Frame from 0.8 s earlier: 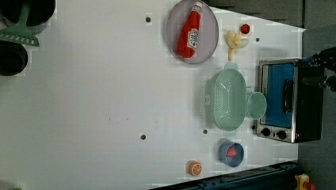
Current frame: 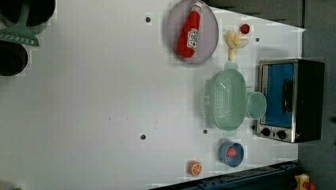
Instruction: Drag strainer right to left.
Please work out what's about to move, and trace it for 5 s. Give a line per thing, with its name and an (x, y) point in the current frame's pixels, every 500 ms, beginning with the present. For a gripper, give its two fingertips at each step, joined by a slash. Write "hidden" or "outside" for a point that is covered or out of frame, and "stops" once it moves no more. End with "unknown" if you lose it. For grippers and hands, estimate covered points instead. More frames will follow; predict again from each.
green oval strainer: (225, 100) (225, 100) (224, 100) (221, 99) (218, 99) (213, 100) (201, 102) (188, 104) (177, 103) (160, 103) (144, 103)
black robot gripper: outside outside (226, 98)/(233, 119) (218, 95)/(223, 117) (210, 92)/(213, 115) (202, 90)/(202, 114) (190, 91)/(190, 117) (174, 91)/(174, 119) (160, 90)/(161, 118) (141, 89)/(142, 118) (123, 89)/(124, 118)

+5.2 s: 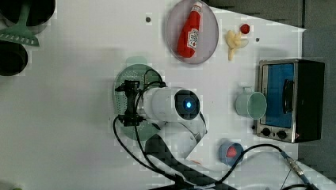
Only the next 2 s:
black robot gripper: (115, 89)/(117, 118) (149, 84)/(153, 114) (200, 77)/(207, 109) (259, 74)/(267, 105) (296, 74)/(302, 104)

